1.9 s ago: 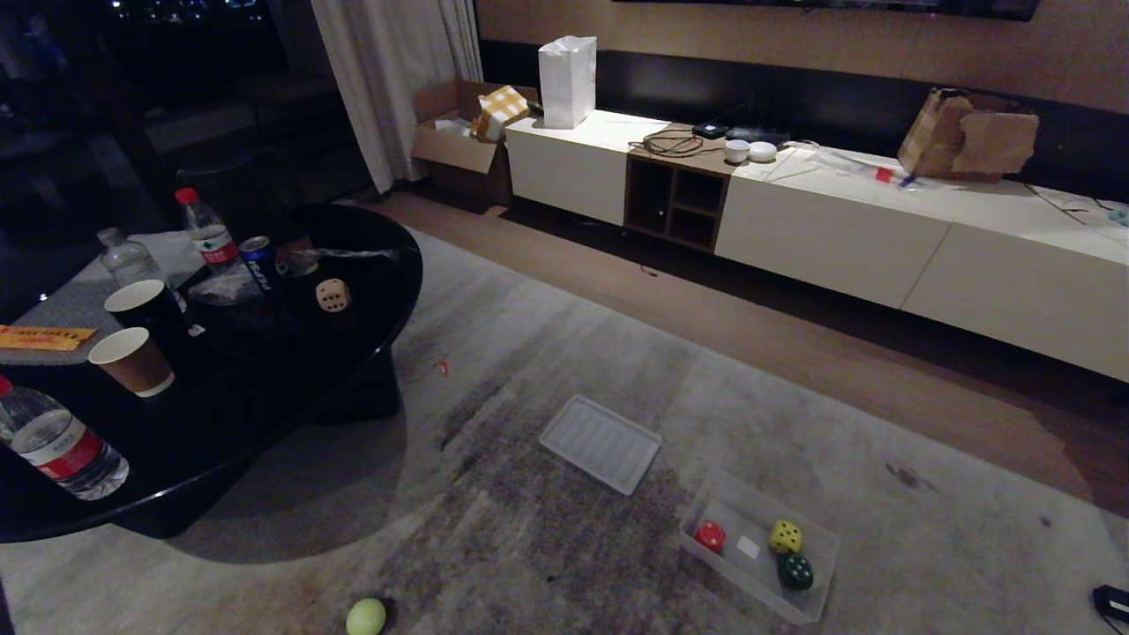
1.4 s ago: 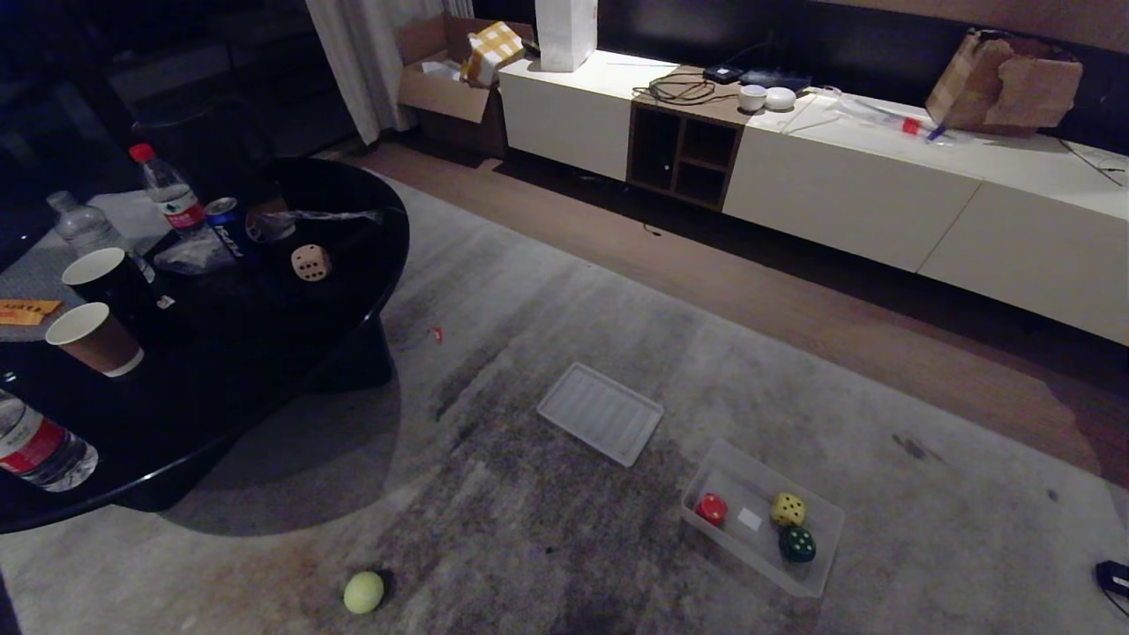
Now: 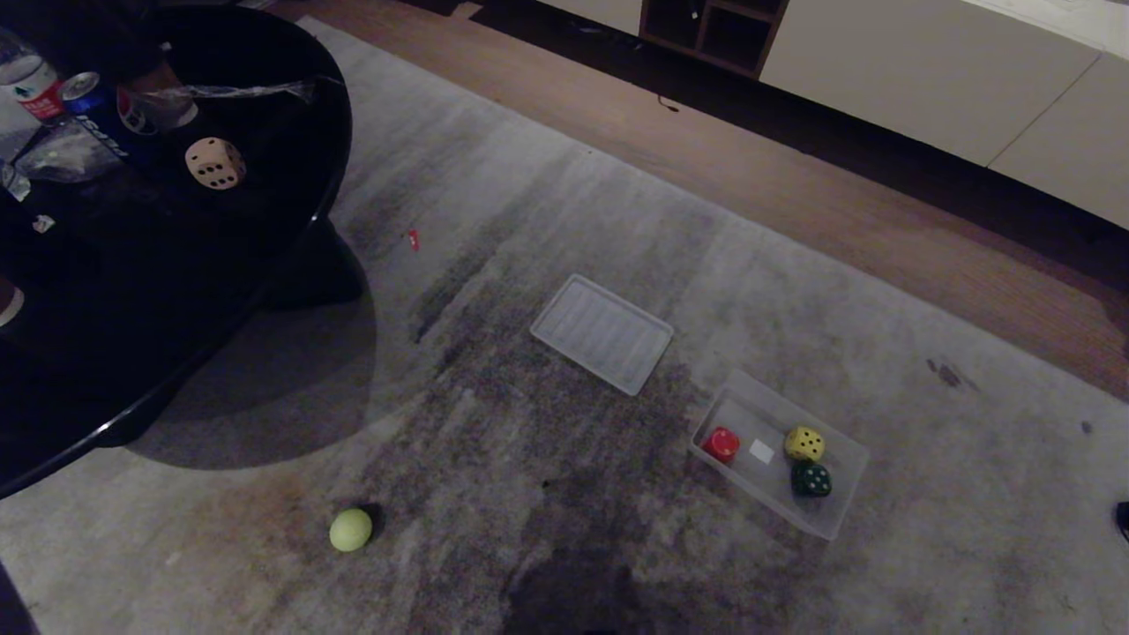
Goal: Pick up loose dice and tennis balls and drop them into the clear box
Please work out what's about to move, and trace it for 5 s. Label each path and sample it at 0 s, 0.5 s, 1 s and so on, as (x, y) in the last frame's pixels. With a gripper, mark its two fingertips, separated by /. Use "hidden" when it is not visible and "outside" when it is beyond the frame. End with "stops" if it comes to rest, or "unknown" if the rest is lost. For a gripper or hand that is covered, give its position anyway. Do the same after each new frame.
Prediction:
yellow-green tennis ball: hidden hidden hidden hidden hidden hidden hidden (1127, 527) (1028, 427) (903, 356) (850, 344)
robot's right gripper: outside outside outside outside outside outside outside outside (986, 417)/(1043, 437) (862, 344)/(899, 365) (823, 338)/(855, 358)

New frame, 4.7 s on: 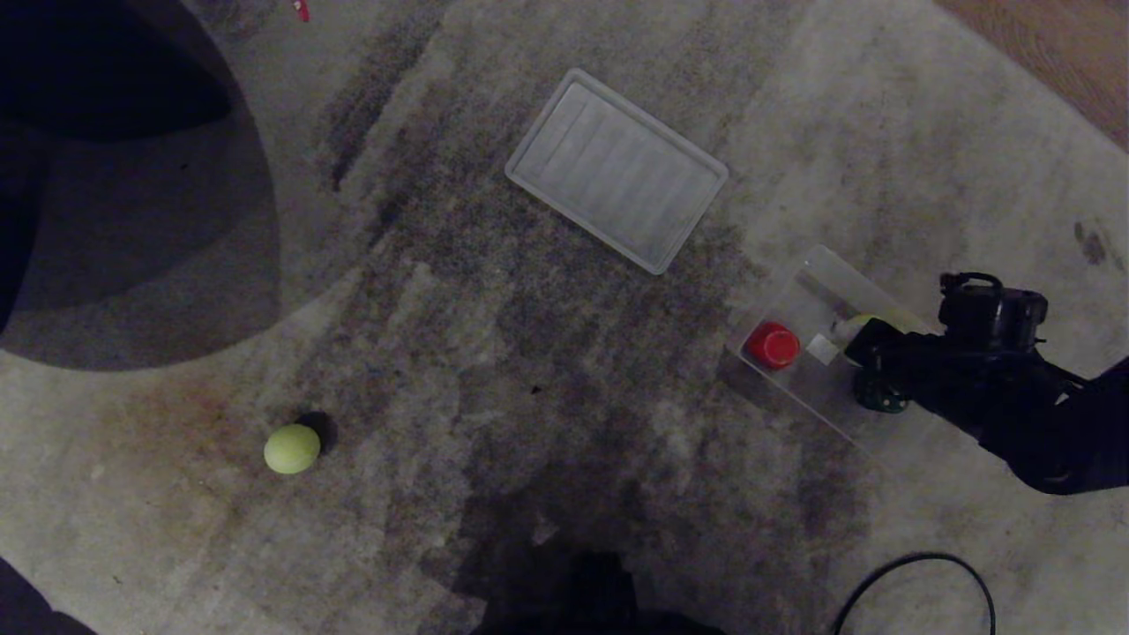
yellow-green tennis ball: (864, 342) (843, 345) (841, 347) (840, 349) (840, 349) (840, 349) (840, 349) (839, 349) (834, 353) (814, 370) (799, 390)
robot's right gripper: (840, 338)/(874, 358) (816, 339)/(853, 362) (810, 349)/(863, 375) (865, 386)/(918, 412) (1006, 505)/(1008, 505) outside outside stops

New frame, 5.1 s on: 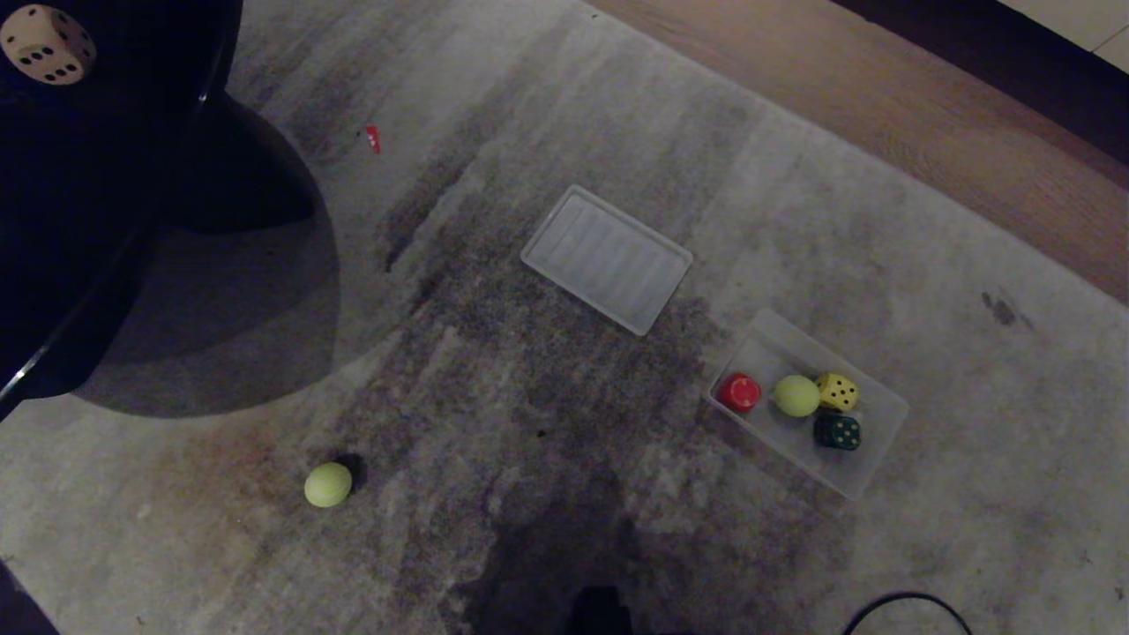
yellow-green tennis ball: (796, 395) (784, 416) (774, 437) (767, 460) (763, 483) (758, 507) (756, 527) (755, 546) (753, 565) (789, 586) (877, 633)

